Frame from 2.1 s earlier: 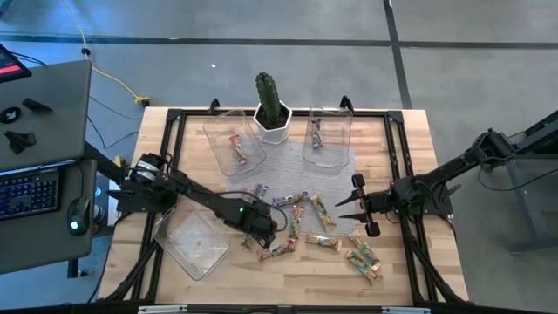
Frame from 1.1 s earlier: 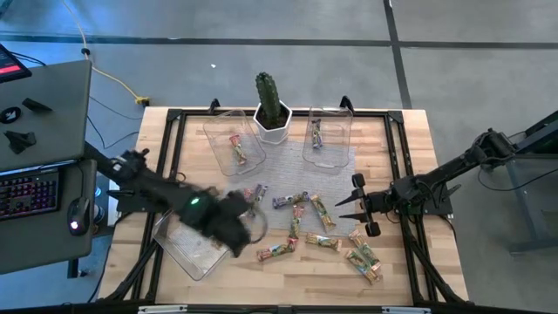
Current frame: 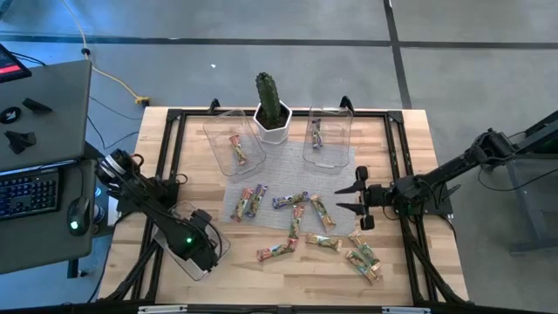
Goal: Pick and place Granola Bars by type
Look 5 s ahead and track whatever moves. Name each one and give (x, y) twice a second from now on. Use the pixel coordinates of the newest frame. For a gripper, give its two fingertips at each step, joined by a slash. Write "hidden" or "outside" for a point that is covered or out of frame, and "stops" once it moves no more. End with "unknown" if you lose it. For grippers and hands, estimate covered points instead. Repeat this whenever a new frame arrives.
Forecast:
red granola bar: (242, 205) (242, 205) (242, 205) hidden hidden hidden (250, 183) hidden hidden (247, 165) (247, 166)
robot's left gripper: (190, 229)/(197, 234) (192, 225)/(201, 234) (234, 207)/(244, 217) (236, 197)/(246, 205) (233, 201)/(243, 207) (237, 203)/(243, 207) (247, 185)/(251, 188) (235, 148)/(239, 151) (240, 151)/(243, 154) (241, 161)/(243, 165) (242, 157)/(246, 164)

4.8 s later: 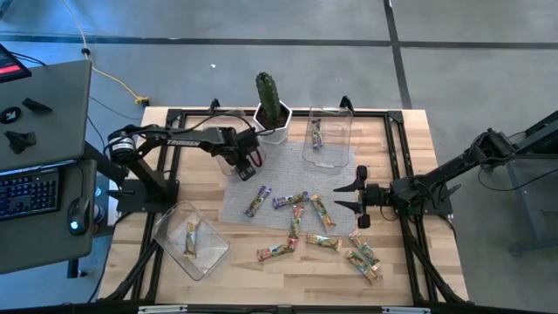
red granola bar: (276, 251) (276, 251) hidden hidden hidden hidden hidden hidden (234, 148) (234, 152) (233, 156)
robot's left gripper: (241, 160)/(245, 165) (247, 149)/(252, 156) (268, 211)/(270, 221) (276, 238)/(277, 248) (274, 247)/(275, 256) (274, 248)/(276, 256) (270, 232)/(271, 239) (259, 171)/(261, 177) (235, 148)/(238, 153) (230, 150)/(233, 154) (226, 136)/(229, 141)
robot's right gripper: (334, 201)/(334, 192) (334, 201)/(334, 192) (334, 201)/(334, 192) (334, 201)/(333, 192) (332, 203)/(332, 194) (332, 203)/(332, 194) (332, 203)/(332, 194) (332, 203)/(332, 194) (332, 203)/(332, 194) (327, 206)/(327, 198) (300, 208)/(300, 199)

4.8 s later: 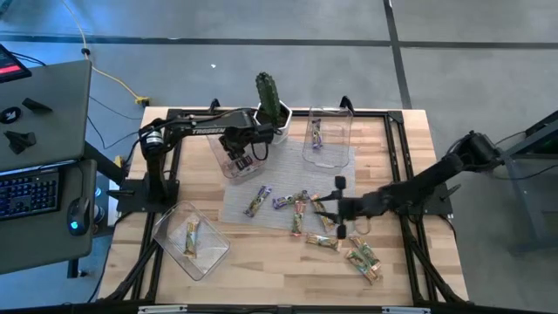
purple granola bar: (290, 200) (290, 200) (290, 200) (290, 200) (290, 200) hidden hidden (325, 149) (324, 151) (323, 152) hidden
robot's left gripper: (226, 147)/(229, 151) (248, 123)/(251, 129) (257, 121)/(259, 128) (257, 121)/(260, 127) (258, 121)/(260, 127) (258, 120)/(260, 127) (257, 121)/(260, 127) (258, 133)/(261, 140) (258, 134)/(261, 141) (254, 163)/(256, 170) (243, 193)/(246, 198)
robot's right gripper: (312, 211)/(312, 202) (284, 203)/(283, 195) (284, 205)/(283, 196) (286, 204)/(285, 195) (290, 205)/(290, 199) (289, 195)/(289, 191) (318, 145)/(320, 141) (323, 146)/(325, 143) (320, 146)/(323, 141) (312, 141)/(315, 134) (305, 151)/(307, 143)

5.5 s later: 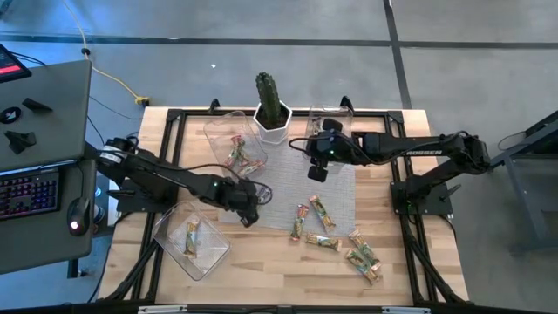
purple granola bar: (257, 201) (257, 201) (257, 201) (257, 201) (257, 201) hidden hidden (273, 210) stops
robot's left gripper: (247, 201)/(250, 205) (253, 202)/(256, 207) (253, 199)/(256, 204) (253, 201)/(255, 206) (252, 199)/(257, 209) (256, 205)/(259, 212) (258, 208)/(258, 209) (266, 206)/(266, 206) (276, 191)/(276, 191) (265, 202)/(265, 209) (277, 209)/(269, 218)
robot's right gripper: (304, 152)/(307, 144) (303, 152)/(306, 143) (303, 154)/(305, 145) (303, 154)/(305, 145) (303, 154)/(305, 146) (303, 154)/(305, 146) (303, 154)/(305, 146) (303, 155)/(305, 147) (324, 166)/(326, 158) (307, 192)/(307, 183) (306, 193)/(308, 185)

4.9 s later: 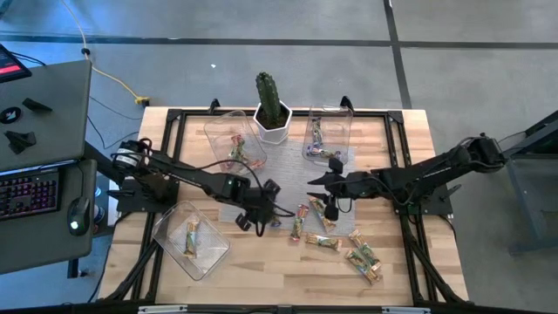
purple granola bar: (274, 211) hidden hidden hidden hidden (315, 183) (331, 145) (333, 139) stops
robot's left gripper: (275, 206)/(267, 215) (279, 211)/(271, 218) (289, 207)/(280, 215) (285, 205)/(277, 213) (282, 207)/(278, 211) (313, 171)/(312, 175) (334, 135)/(335, 139) (327, 139)/(328, 145) (330, 128)/(333, 138) (306, 98)/(310, 111) (278, 96)/(282, 110)
robot's right gripper: (307, 193)/(308, 185) (306, 192)/(307, 184) (306, 193)/(307, 184) (306, 194)/(307, 185) (306, 194)/(307, 186) (328, 179)/(331, 170) (349, 167)/(354, 159) (348, 175)/(352, 168) (348, 216)/(349, 209) (365, 237)/(369, 230) (360, 249)/(364, 242)

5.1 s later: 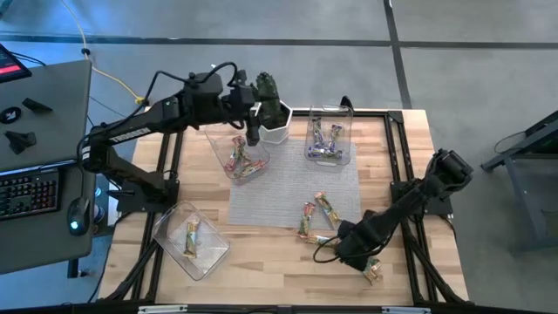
tan granola bar: (364, 249) (364, 249) (365, 251) (366, 253) (367, 254) (369, 253) hidden (267, 202) (236, 217) (214, 231) (213, 238)
robot's left gripper: (278, 97)/(281, 110) (277, 99)/(280, 113) (277, 99)/(280, 113) (277, 99)/(280, 113) (277, 99)/(280, 113) (275, 101)/(278, 115) (251, 94)/(255, 108) (240, 103)/(244, 116) (238, 106)/(241, 118) (236, 110)/(239, 123) (234, 113)/(237, 125)
robot's right gripper: (360, 247)/(364, 239) (361, 248)/(364, 239) (367, 253)/(373, 242) (360, 252)/(368, 241) (361, 250)/(369, 240) (361, 250)/(364, 246) (348, 241)/(350, 237) (284, 207)/(285, 202) (229, 215)/(229, 210) (207, 238)/(206, 234) (210, 240)/(208, 230)

